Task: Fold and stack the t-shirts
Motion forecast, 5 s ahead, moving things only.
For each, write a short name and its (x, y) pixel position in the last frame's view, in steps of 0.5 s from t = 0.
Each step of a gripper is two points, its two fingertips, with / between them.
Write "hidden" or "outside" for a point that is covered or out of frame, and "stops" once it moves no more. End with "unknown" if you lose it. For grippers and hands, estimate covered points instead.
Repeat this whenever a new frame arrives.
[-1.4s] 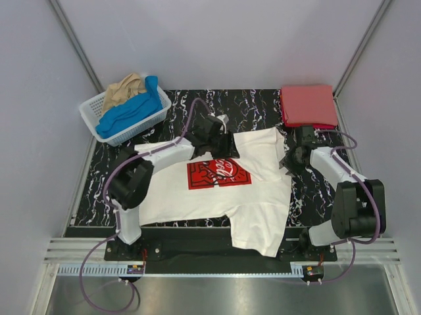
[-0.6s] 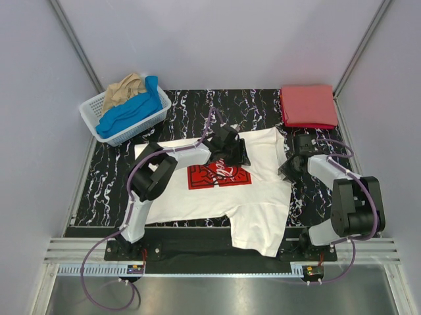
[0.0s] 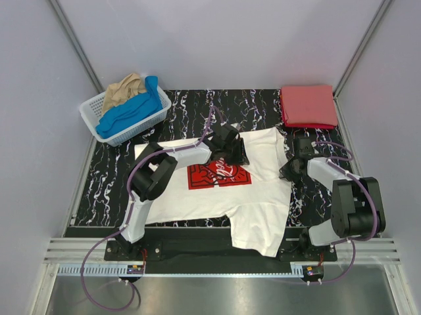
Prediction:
white t-shirt with red print: (222, 184) (223, 184) (223, 185) (223, 185) (223, 185) (223, 185) (223, 184) (223, 181) (224, 173) stops
robot's left gripper: (243, 164)/(249, 163) (237, 165)/(245, 164) (223, 151)/(231, 150) (214, 149)/(222, 147) (213, 149)/(222, 147) (212, 149)/(222, 147) (189, 153)/(200, 150) (194, 146)/(204, 144) (198, 136)/(208, 134) (188, 137)/(200, 135) (182, 148)/(195, 146)
robot's right gripper: (281, 177)/(281, 177) (281, 173)/(281, 173) (282, 178)/(282, 178) (280, 186)/(280, 186) (279, 188)/(279, 188) (282, 170)/(284, 173) (269, 144)/(270, 144) (271, 132)/(272, 132) (269, 121)/(271, 122) (270, 121)/(283, 130) (258, 164)/(271, 175)

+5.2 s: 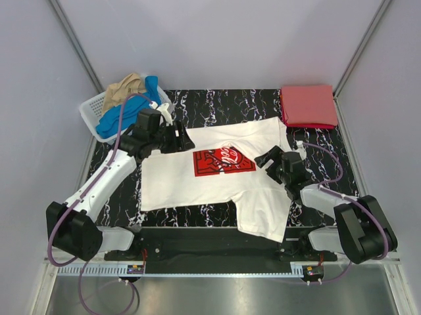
robot's right gripper: (256, 159)/(269, 169) (255, 158)/(267, 168) (254, 156)/(266, 166) (248, 151)/(260, 158) (248, 150)/(261, 158) (260, 166)/(267, 174) (261, 165)/(265, 170) (263, 158)/(263, 158) (263, 157)/(263, 157) (262, 155)/(262, 155) (268, 151)/(268, 151)

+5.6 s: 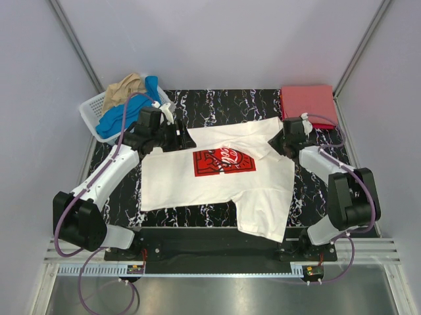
robot's left gripper: (183, 147)/(195, 145) (183, 147)/(195, 146) (180, 149)/(193, 147) (179, 148)/(192, 147) (179, 148)/(192, 146) (179, 148)/(192, 146) (177, 151)/(190, 148) (202, 158)/(214, 156) (234, 166)/(243, 165) (240, 162)/(247, 160) (241, 168)/(250, 165)
robot's right gripper: (270, 142)/(273, 145) (253, 158)/(256, 158) (252, 156)/(256, 156) (254, 158)/(258, 158) (256, 157)/(256, 157) (244, 167)/(244, 167) (244, 164)/(244, 164) (264, 151)/(270, 154) (283, 154)/(289, 158) (282, 153)/(288, 157) (288, 156)/(288, 156)

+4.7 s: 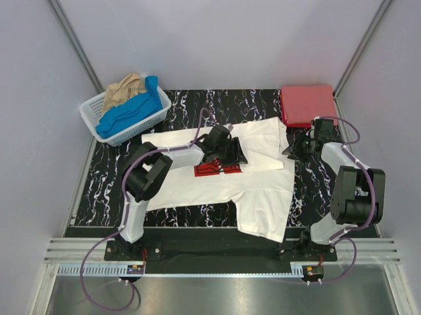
robot's left gripper: (239, 164)/(247, 162) (244, 168)/(247, 167) (241, 170)/(241, 170) (237, 170)/(237, 170) (234, 170)/(234, 170) (222, 166)/(233, 165) (185, 175)/(197, 171) (141, 180)/(148, 169) (138, 208)/(143, 195) (141, 214)/(147, 201) (145, 207)/(145, 205)
robot's right gripper: (283, 153)/(288, 156) (288, 162)/(288, 162) (288, 163)/(288, 163) (288, 163)/(288, 163) (288, 163)/(288, 163) (291, 165)/(294, 169) (292, 190)/(296, 196) (296, 189)/(296, 189) (292, 189)/(295, 193) (289, 190)/(292, 194) (293, 190)/(293, 190)

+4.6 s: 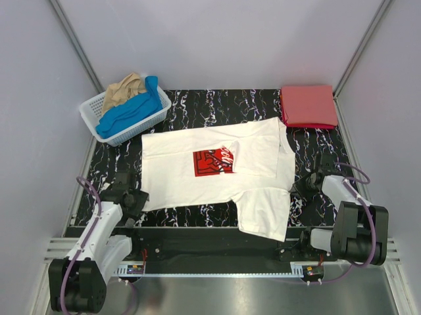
white t-shirt with red print: (224, 173) (224, 174) (225, 174) (225, 174) (225, 174) (225, 171) (224, 164) (223, 158) stops
robot's left gripper: (142, 213)/(146, 201) (145, 205)/(145, 205) (139, 201)/(139, 201) (140, 200)/(140, 200) (141, 198)/(141, 198) (140, 194)/(140, 194) (140, 184)/(140, 184) (141, 170)/(141, 170) (142, 171)/(142, 171) (142, 168)/(142, 168) (142, 167)/(142, 167)
robot's right gripper: (291, 192)/(291, 192) (294, 190)/(294, 190) (294, 193)/(294, 193) (291, 194)/(294, 197) (291, 196)/(293, 200) (294, 187)/(294, 187) (293, 164)/(293, 164) (289, 148)/(289, 148) (283, 142)/(283, 142) stops

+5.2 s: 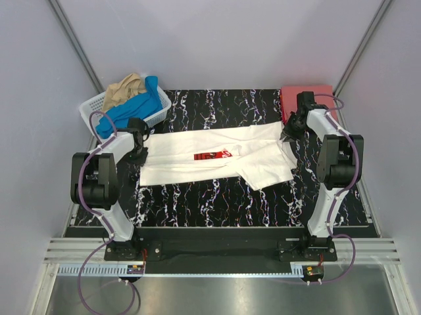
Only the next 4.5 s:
robot's right gripper: (281, 139)/(284, 141) (287, 167)/(291, 172) (290, 174)/(294, 178) (292, 176)/(292, 176) (292, 141)/(292, 141) (288, 125)/(288, 125) (284, 127)/(284, 127) (276, 115)/(276, 115) (270, 116)/(270, 116) (272, 113)/(272, 113)

